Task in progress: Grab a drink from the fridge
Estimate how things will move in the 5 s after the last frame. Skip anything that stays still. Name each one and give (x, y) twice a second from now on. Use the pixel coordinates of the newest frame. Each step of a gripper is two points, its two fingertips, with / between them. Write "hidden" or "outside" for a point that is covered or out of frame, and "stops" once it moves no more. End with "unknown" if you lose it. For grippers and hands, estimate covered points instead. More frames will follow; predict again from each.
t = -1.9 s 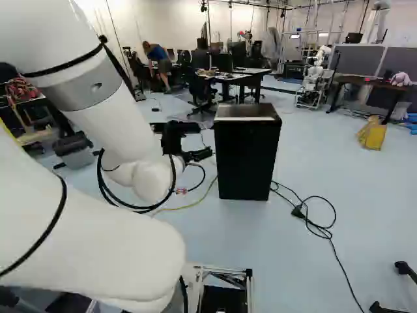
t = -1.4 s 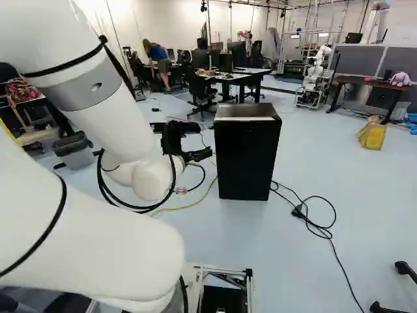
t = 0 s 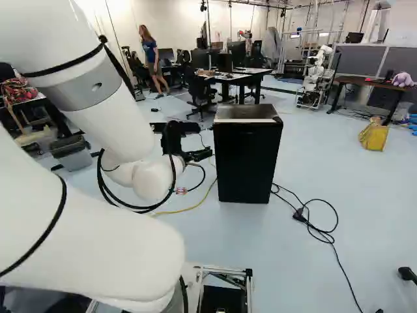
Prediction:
black mini fridge door: (246, 162) (246, 164) (247, 166) (247, 167) (247, 169) (247, 171) (242, 173) (239, 174) (239, 175) stops

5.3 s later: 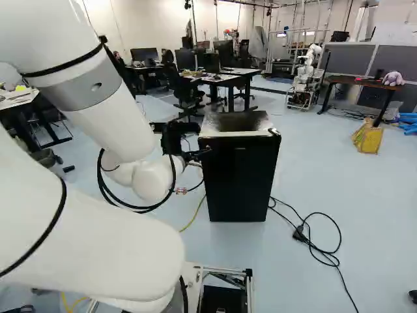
black gripper with orange fingertips: (177, 142)/(212, 151) (177, 142)/(212, 150) (175, 137)/(208, 145) (173, 134)/(205, 142) (174, 134)/(204, 142) (178, 137)/(205, 144) (182, 140)/(207, 147) (187, 143)/(208, 151) stops

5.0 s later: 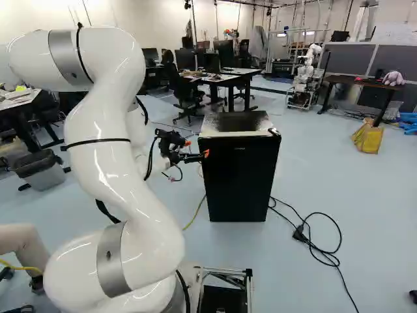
black gripper with orange fingertips: (190, 143)/(208, 153) (192, 142)/(210, 153) (194, 143)/(211, 153) (195, 142)/(213, 153) (197, 140)/(214, 153) (199, 140)/(214, 153) (200, 139)/(215, 153) (201, 139)/(216, 154) (203, 140)/(217, 155) (205, 142)/(218, 156) (206, 144)/(219, 159)

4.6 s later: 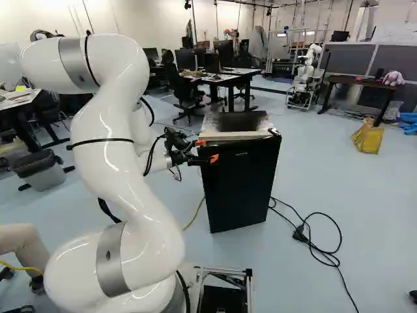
black mini fridge door: (238, 183) (239, 184) (239, 184) (239, 185) (240, 187) (242, 190) (244, 193) (246, 195) (248, 198) (252, 202) (257, 204)
black gripper with orange fingertips: (205, 142)/(218, 156) (206, 144)/(219, 159) (206, 147)/(220, 163) (207, 150)/(221, 167) (209, 153)/(222, 172) (211, 158)/(224, 177) (216, 162)/(227, 183) (222, 167)/(231, 189) (230, 170)/(236, 195) (242, 173)/(242, 201) (253, 175)/(247, 205)

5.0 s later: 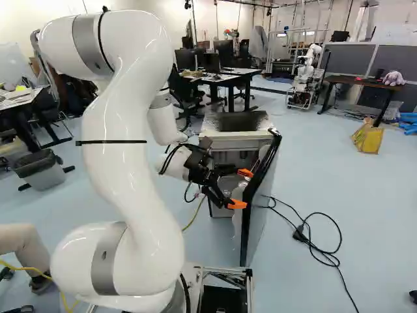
black mini fridge door: (257, 204) (264, 207) (273, 209) (285, 210) (291, 210) (293, 209) (294, 209) (294, 209) (294, 209) (295, 209) (297, 209)
black gripper with orange fingertips: (253, 175)/(247, 205) (266, 176)/(255, 207) (281, 176)/(267, 206) (299, 176)/(281, 207) (307, 177)/(287, 208) (310, 179)/(289, 209) (310, 179)/(289, 210) (310, 179)/(290, 210) (308, 176)/(294, 208) (306, 174)/(294, 206) (307, 173)/(296, 204)

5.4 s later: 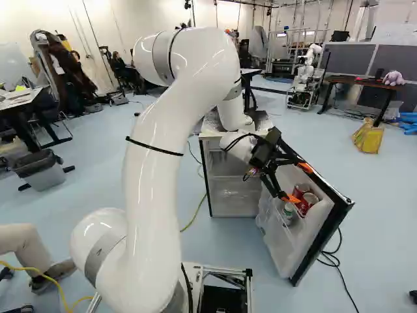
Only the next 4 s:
black gripper with orange fingertips: (313, 171)/(300, 202) (319, 170)/(306, 200) (308, 165)/(303, 194) (297, 159)/(300, 188) (283, 154)/(295, 181) (260, 155)/(277, 177) (238, 158)/(259, 176) (225, 165)/(249, 179) (218, 170)/(243, 183)

